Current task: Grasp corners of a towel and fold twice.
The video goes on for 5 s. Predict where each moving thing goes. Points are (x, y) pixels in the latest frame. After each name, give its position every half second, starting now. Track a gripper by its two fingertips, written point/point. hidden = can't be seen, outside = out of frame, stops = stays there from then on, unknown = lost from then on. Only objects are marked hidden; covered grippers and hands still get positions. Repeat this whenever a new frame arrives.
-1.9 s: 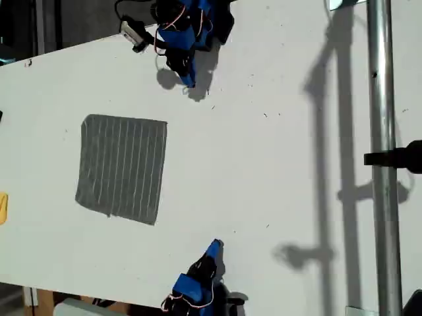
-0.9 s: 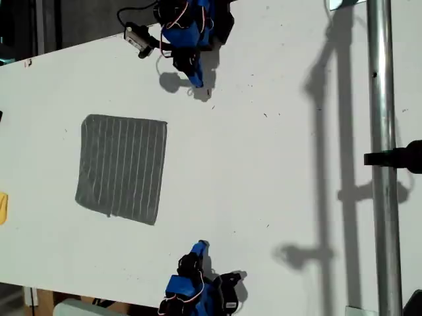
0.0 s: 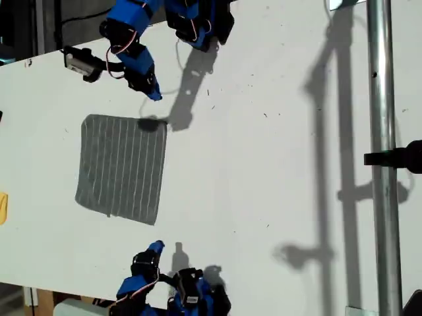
robot's left gripper: (161, 242)/(161, 242) (134, 235)/(134, 235) (129, 235)/(129, 235) (130, 234)/(130, 234) (131, 234)/(131, 234) (132, 235)/(132, 234) (133, 236)/(133, 236) (133, 235)/(133, 235) (134, 225)/(135, 213) (133, 225)/(136, 206) (150, 221)/(153, 207)
robot's right gripper: (156, 99)/(156, 99) (135, 122)/(135, 122) (127, 118)/(127, 115) (124, 116)/(122, 94) (131, 120)/(125, 99) (146, 121)/(137, 101) (156, 123)/(150, 110) (156, 128)/(156, 127) stops

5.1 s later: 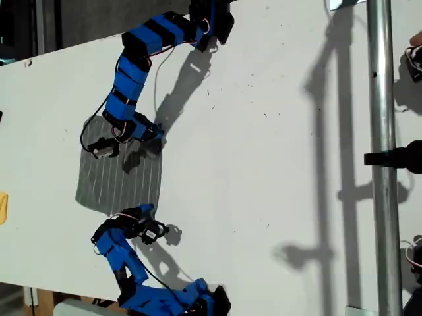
gray striped towel: (121, 168) (123, 169) (152, 165) (180, 168) (172, 165) (162, 162) (166, 163) stops
robot's left gripper: (149, 220)/(151, 210) (153, 219)/(153, 219) (175, 221)/(176, 221) (215, 235)/(216, 235) (156, 215)/(157, 215) (140, 211)/(140, 211) (165, 210)/(165, 210) (166, 215)/(169, 206) (157, 239)/(158, 227) (200, 241)/(200, 241) (202, 239)/(202, 239)
robot's right gripper: (156, 128)/(156, 128) (160, 128)/(160, 127) (190, 126)/(190, 125) (230, 120)/(229, 119) (166, 111)/(166, 111) (147, 110)/(147, 110) (180, 112)/(180, 112) (183, 106)/(180, 98) (179, 79)/(179, 56) (207, 72)/(212, 49) (185, 88)/(191, 60)

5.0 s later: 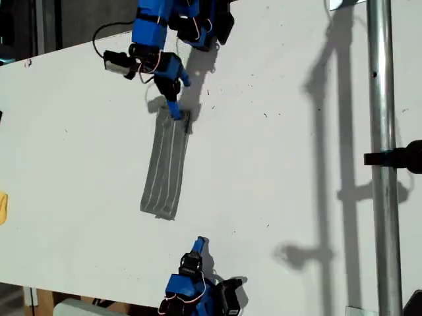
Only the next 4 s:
gray striped towel: (167, 163) (166, 165) (168, 164) (176, 154) (183, 144) (192, 150) (200, 167) stops
robot's right gripper: (185, 88)/(191, 60) (178, 113)/(181, 93) (173, 116)/(173, 115) (183, 76)/(183, 75) (178, 127)/(179, 126) (179, 143)/(179, 140) (122, 130)/(120, 120) (160, 98)/(161, 96) (190, 85)/(190, 83)

